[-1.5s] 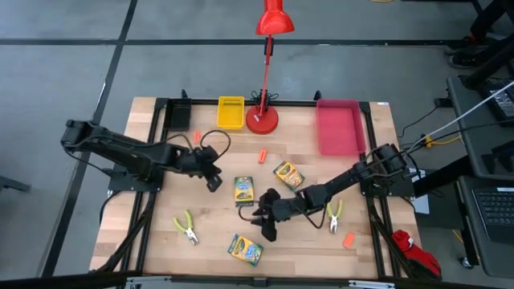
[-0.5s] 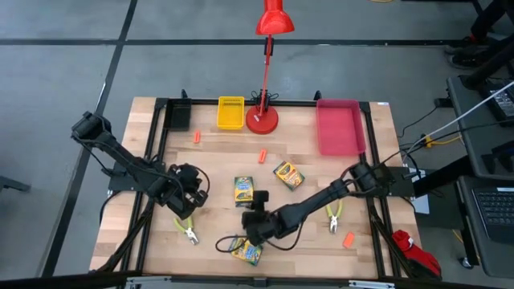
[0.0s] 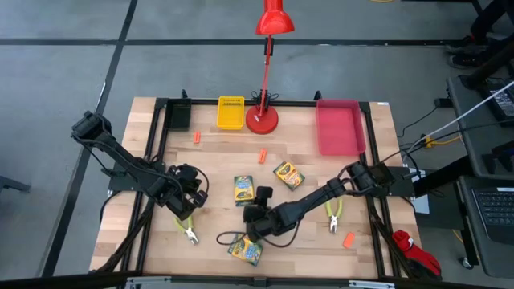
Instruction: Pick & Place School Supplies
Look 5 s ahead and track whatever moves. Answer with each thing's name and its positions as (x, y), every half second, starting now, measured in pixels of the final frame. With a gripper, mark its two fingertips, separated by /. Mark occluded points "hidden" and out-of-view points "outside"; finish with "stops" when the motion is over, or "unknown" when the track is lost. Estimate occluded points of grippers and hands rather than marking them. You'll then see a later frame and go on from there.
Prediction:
yellow and green crayon box: (243, 190) (243, 189) (243, 187) (243, 185) (243, 185) (241, 182) (240, 179) stops
robot's left gripper: (201, 181)/(202, 182) (201, 182)/(201, 182) (200, 181)/(201, 182) (200, 181)/(201, 182) (200, 183)/(200, 183) (199, 184)/(200, 185) (199, 184)/(200, 185) (208, 182)/(208, 182) (221, 158)/(222, 159) (230, 161)/(230, 161) (230, 163)/(230, 164)
robot's right gripper: (249, 206)/(251, 198) (249, 200)/(249, 198) (250, 199)/(250, 199) (251, 208)/(252, 205) (250, 201)/(250, 199) (248, 193)/(248, 191) (248, 187)/(248, 187) (255, 184)/(256, 184) (253, 193)/(254, 191) (250, 198)/(253, 195) (253, 198)/(256, 195)

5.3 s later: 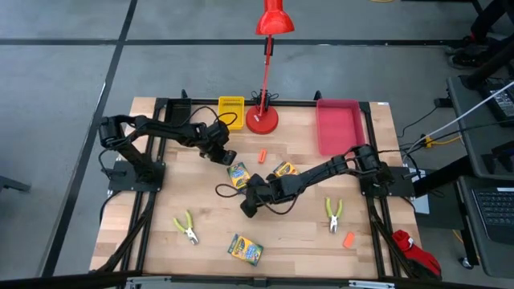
yellow and green crayon box: (240, 178) (239, 177) (239, 177) (239, 174) (240, 172) (243, 172) (246, 172) (249, 172) (249, 171) (236, 170) (233, 170)
robot's left gripper: (230, 165)/(230, 165) (230, 166)/(230, 166) (228, 171)/(228, 171) (228, 179)/(228, 179) (232, 181)/(232, 181) (235, 175)/(235, 176) (237, 169)/(237, 169) (237, 171)/(237, 171) (236, 173)/(236, 173) (230, 173)/(230, 173) (230, 173)/(231, 173)
robot's right gripper: (251, 194)/(254, 192) (249, 193)/(252, 190) (245, 186)/(247, 184) (242, 171)/(245, 168) (242, 168)/(245, 166) (244, 168)/(247, 166) (255, 171)/(258, 168) (259, 175)/(263, 172) (262, 184)/(266, 181) (267, 190)/(270, 188) (253, 177)/(257, 175)

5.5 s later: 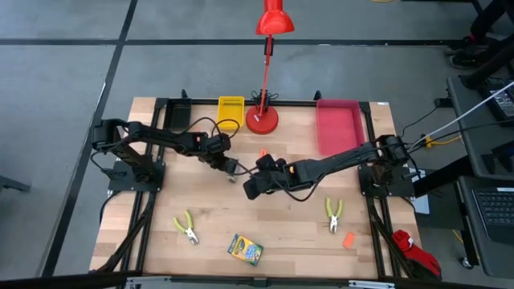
robot's left gripper: (229, 168)/(229, 168) (213, 152)/(214, 152) (211, 147)/(211, 147) (211, 146)/(212, 147) (211, 147)/(212, 147) (211, 147)/(212, 147) (217, 155)/(218, 156) (222, 162)/(223, 163) (220, 172)/(222, 176) (217, 194)/(222, 198) (223, 197)/(228, 202)
robot's right gripper: (251, 176)/(254, 174) (238, 170)/(242, 169) (236, 169)/(243, 167) (233, 163)/(239, 162) (231, 166)/(235, 166) (232, 170)/(233, 170) (234, 173)/(236, 172) (259, 197)/(265, 192) (268, 185)/(274, 178) (281, 169)/(287, 162) (289, 163)/(295, 156)

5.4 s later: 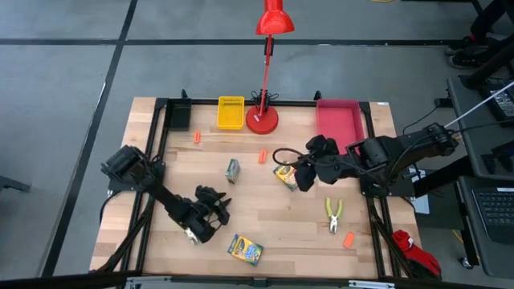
robot's left gripper: (225, 195)/(230, 200) (226, 193)/(232, 200) (227, 186)/(236, 194) (226, 181)/(235, 188) (229, 172)/(239, 178) (232, 172)/(235, 174) (232, 163)/(236, 166) (237, 169)/(238, 172) (237, 173)/(237, 176) (237, 177)/(236, 180) (237, 178)/(237, 181)
robot's right gripper: (292, 165)/(298, 159) (293, 165)/(299, 160) (295, 168)/(301, 163) (297, 168)/(303, 163) (298, 171)/(303, 165) (299, 170)/(304, 165) (298, 167)/(303, 161) (282, 170)/(284, 162) (262, 176)/(262, 168) (248, 174)/(250, 164) (238, 172)/(240, 162)

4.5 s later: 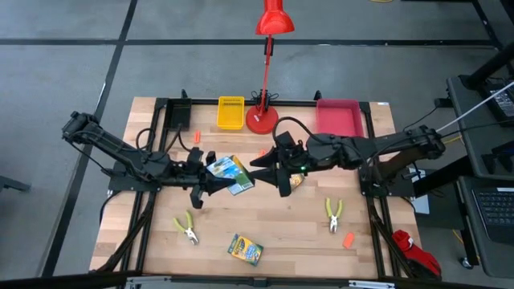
yellow and green crayon box: (230, 174) (232, 172) (233, 170) (234, 167) (234, 166) (234, 163) (234, 160) (275, 123) (319, 121) (336, 123) (336, 118)
robot's left gripper: (237, 177)/(236, 180) (237, 178)/(237, 181) (240, 172)/(239, 175) (240, 170)/(240, 173) (241, 169)/(240, 172) (240, 171)/(239, 175) (236, 179)/(235, 185) (228, 186)/(228, 192) (227, 175)/(228, 182) (227, 174)/(228, 181) (226, 171)/(228, 177)
robot's right gripper: (248, 174)/(250, 164) (238, 172)/(240, 162) (238, 169)/(240, 159) (236, 166)/(238, 156) (234, 164)/(235, 159) (233, 162)/(234, 159) (233, 151)/(234, 148) (274, 126)/(277, 123) (321, 115)/(325, 113) (333, 115)/(337, 116) (334, 110)/(338, 111)

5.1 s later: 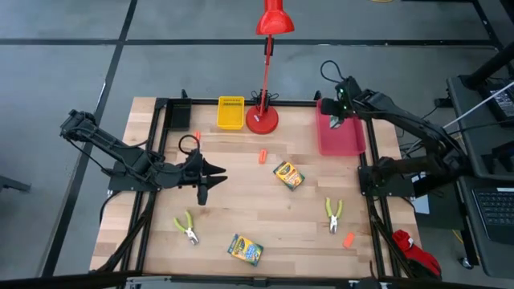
yellow and green crayon box: (337, 117) (333, 117) (328, 117) (325, 116) stops
robot's left gripper: (226, 171)/(228, 177) (226, 171)/(228, 177) (227, 172)/(228, 177) (227, 173)/(228, 179) (227, 172)/(228, 178) (224, 172)/(226, 177) (224, 173)/(227, 177) (220, 177)/(223, 181) (218, 180)/(221, 184) (217, 181)/(220, 186) (214, 177)/(217, 182)
robot's right gripper: (335, 110)/(338, 110) (327, 107)/(331, 107) (328, 109)/(332, 109) (322, 111)/(329, 112) (306, 131)/(313, 129) (304, 163)/(311, 159) (296, 177)/(303, 175) (302, 182)/(303, 182) (293, 187)/(293, 187) (300, 183)/(300, 183) (301, 187)/(301, 187)

